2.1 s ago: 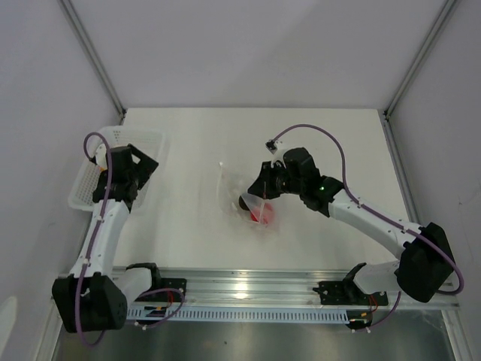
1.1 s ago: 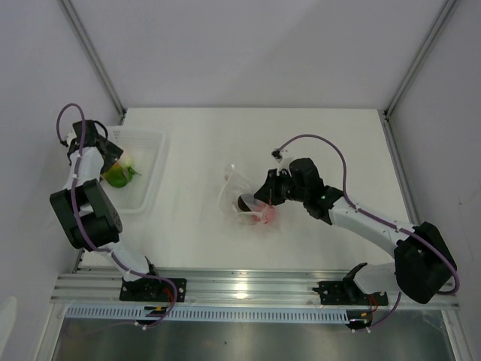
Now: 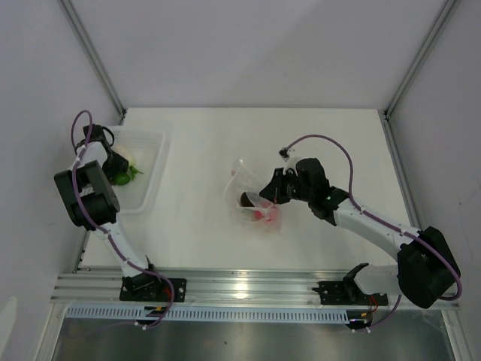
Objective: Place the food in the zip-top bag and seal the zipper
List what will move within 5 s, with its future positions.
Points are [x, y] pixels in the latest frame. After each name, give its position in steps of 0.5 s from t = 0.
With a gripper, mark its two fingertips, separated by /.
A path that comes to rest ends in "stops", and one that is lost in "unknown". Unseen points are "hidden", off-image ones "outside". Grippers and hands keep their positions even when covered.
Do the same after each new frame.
clear zip-top bag: [252, 199] [253, 197] [254, 196] [256, 196] [256, 196] [257, 199] [258, 201] stops
orange-green mango: [118, 173] [121, 177] [128, 164] [182, 167] [222, 187] [237, 192] [242, 199] [261, 215] stops
red round fruit: [265, 213] [266, 213] [266, 212] [267, 212] [267, 213] [269, 215] [275, 213] [282, 209] stops
dark purple fruit: [249, 199] [250, 199] [252, 199] [254, 198] [254, 198] [256, 199] [260, 198] [264, 196] stops
robot's left gripper: [115, 184]/[125, 173] [119, 189]/[129, 177] [127, 176]/[137, 164] [182, 179]/[193, 176] [221, 195]/[226, 193] [236, 205]/[241, 196] [231, 205]/[237, 194] [229, 203]/[240, 188] [212, 185]/[228, 173] [153, 178]/[169, 155] [131, 178]/[139, 153]

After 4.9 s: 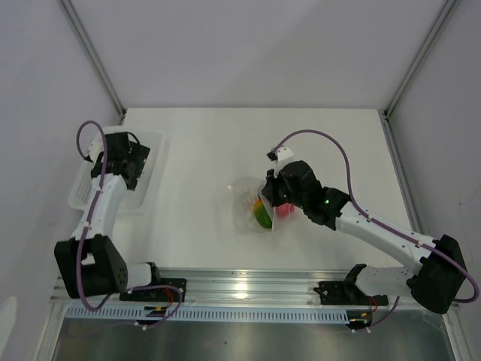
white radish with green leaves: hidden [124, 159] [126, 159] [126, 159] [126, 159] [126, 159] [128, 158] [131, 157] [140, 153] [170, 166] [207, 190]
robot's left gripper: [135, 179]/[144, 154] [119, 173]/[124, 150] [116, 164]/[125, 143] [121, 164]/[130, 144] [127, 174]/[134, 154] [127, 173]/[133, 156] [129, 170]/[134, 158] [134, 169]/[139, 156] [145, 165]/[150, 152] [177, 178]/[185, 172] [213, 206]/[220, 203]

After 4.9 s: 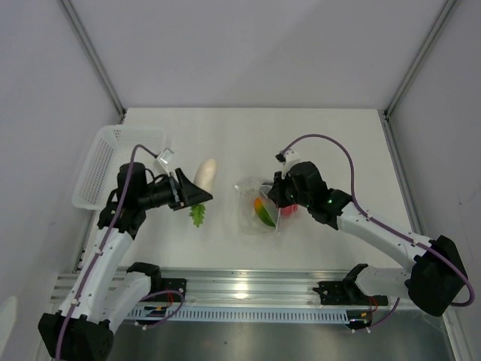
clear zip-top bag: [263, 205] [263, 205] [263, 206] [262, 209] [262, 210] [263, 210] [265, 210] [266, 212] [267, 213] stops
orange-green mango: [264, 212] [265, 212] [266, 212] [267, 212] [268, 213] [268, 213] [271, 212] [271, 214] [272, 215] [273, 216] [275, 220]
white radish with green leaves: [203, 187] [226, 209] [244, 221] [248, 215] [252, 216] [259, 218] [263, 220] [264, 222] [264, 222] [266, 224] [268, 221]
robot's left gripper: [204, 198]/[211, 196] [235, 238]/[242, 232] [245, 238]/[250, 224] [251, 228]/[256, 212] [255, 230]/[261, 207] [253, 231]/[262, 211] [243, 224]/[249, 220] [237, 234]/[242, 232] [245, 235]/[248, 233] [252, 237]/[256, 236] [256, 230]/[256, 230]

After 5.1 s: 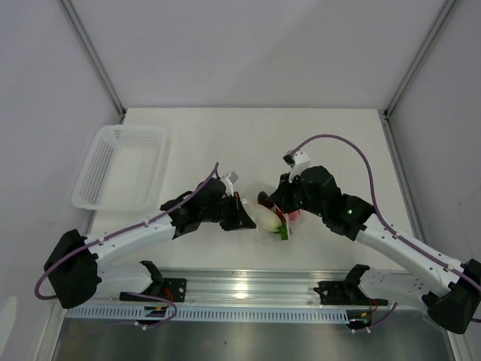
clear zip-top bag: [271, 214] [265, 220] [263, 224] [263, 227] [263, 229] [261, 225] [261, 225] [262, 227] [259, 222] [258, 219] [256, 218]
orange-green mango: [276, 220] [256, 234] [255, 235] [255, 235] [256, 235] [254, 235] [253, 234] [253, 235] [250, 230] [248, 227] [247, 223]
white radish with green leaves: [269, 220] [257, 223] [253, 225] [251, 227] [253, 225] [256, 219] [257, 219] [258, 221] [257, 215] hidden hidden
red round fruit: [290, 211] [275, 237] [274, 238] [273, 238] [272, 239] [269, 244] [270, 244] [269, 248] [264, 243] [262, 240] [260, 239]
dark purple fruit: [265, 199] [265, 220] [263, 223] [261, 225] [259, 224] [261, 226] [262, 228] [262, 229] [260, 224] hidden hidden
robot's left gripper: [255, 226]/[255, 226] [259, 205]/[259, 205] [257, 214]/[257, 214] [254, 214]/[254, 214] [250, 215]/[250, 215] [248, 213]/[248, 213] [250, 212]/[250, 212] [246, 209]/[252, 211] [237, 205]/[255, 211] [244, 201]/[267, 210] [241, 204]/[267, 213]
robot's right gripper: [270, 197]/[270, 197] [265, 203]/[265, 203] [257, 208]/[257, 208] [255, 209]/[262, 207] [249, 195]/[260, 191] [242, 195]/[253, 190] [240, 191]/[250, 188] [248, 190]/[248, 190] [251, 182]/[251, 182] [254, 177]/[254, 177] [256, 176]/[256, 176]

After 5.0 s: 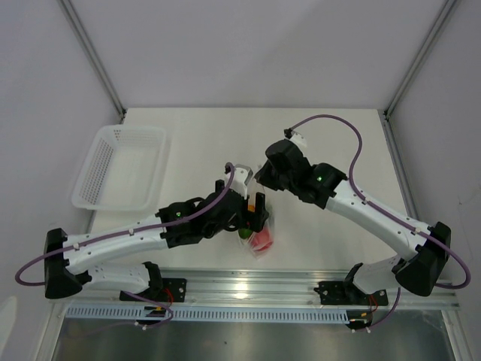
clear zip-top bag: [256, 218] [256, 219] [253, 219] [239, 219] [239, 235] [230, 240] [231, 247] [232, 250] [241, 236] [242, 239] [241, 245]
orange-green mango: [247, 223] [247, 224] [249, 223] [235, 225] [237, 235] [226, 237] [229, 244] [233, 246] [245, 230] [242, 237] [241, 242]
white radish with green leaves: hidden [259, 211] [257, 211] [243, 214] [258, 227] [251, 234] [255, 243] [260, 246] [265, 231] [264, 237] [264, 241]
red round fruit: [260, 239] [260, 238] [260, 240] [242, 244] [241, 259] [223, 261] [226, 271] [230, 274] [243, 247] [244, 259] [245, 260]
dark purple fruit: hidden [263, 222] [262, 221] [249, 226] [260, 246] [247, 251] [251, 261] [256, 266] [268, 236] [266, 251] [267, 253]
robot's left gripper: [241, 204]/[267, 213] [249, 205]/[258, 209] [249, 208]/[249, 208] [240, 203]/[240, 203] [241, 215]/[241, 215] [236, 224]/[236, 224] [235, 229]/[235, 229] [233, 229]/[233, 229] [228, 209]/[236, 231] [244, 202]/[256, 224] [257, 212]/[263, 229]
robot's right gripper: [256, 176]/[256, 176] [256, 175]/[258, 176] [255, 171]/[273, 178] [264, 172]/[289, 170] [265, 195]/[286, 183] [263, 215]/[271, 194] [262, 225]/[262, 202] [261, 221]/[260, 215] [259, 213]/[259, 213] [256, 213]/[256, 213] [257, 221]/[257, 221]

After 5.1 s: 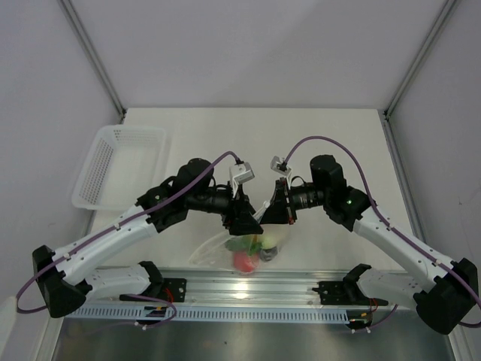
clear zip-top bag: [240, 246] [240, 249] [238, 251] [237, 250] [235, 252] [234, 252] [234, 252] [235, 251] [240, 248] [246, 244] [253, 235]
orange-green mango: [241, 242] [241, 245] [239, 246] [238, 246] [237, 246] [236, 247] [237, 247] [237, 246] [240, 244] [245, 242] [249, 235]
white radish with green leaves: [264, 241] [261, 244] [262, 248] [260, 248] [258, 250] [257, 250] [258, 250] [258, 249] [262, 244] [267, 239] [271, 229]
red round fruit: [245, 260] [242, 264] [239, 267] [238, 268] [236, 270] [236, 271] [236, 271] [237, 270] [243, 267] [251, 264] [256, 256]
dark purple fruit: [268, 253] [265, 253] [262, 260] [261, 260] [258, 265] [257, 265] [258, 265] [258, 263] [263, 259] [270, 253] [275, 244]
robot's left gripper: [258, 216]/[263, 231] [255, 228]/[255, 228] [251, 230]/[251, 230] [251, 230]/[251, 230] [251, 217]/[255, 228] [253, 215]/[255, 222] [254, 218]/[254, 218] [253, 216]/[253, 216] [247, 216]/[247, 216] [243, 220]/[243, 220] [239, 224]/[239, 224]
robot's right gripper: [257, 221]/[257, 221] [258, 225]/[258, 223] [259, 229]/[257, 222] [253, 220]/[253, 220] [250, 222]/[250, 222] [248, 225]/[248, 225] [248, 227]/[248, 227] [247, 225]/[247, 225] [249, 215]/[249, 215] [253, 207]/[253, 207] [265, 193]/[265, 193]

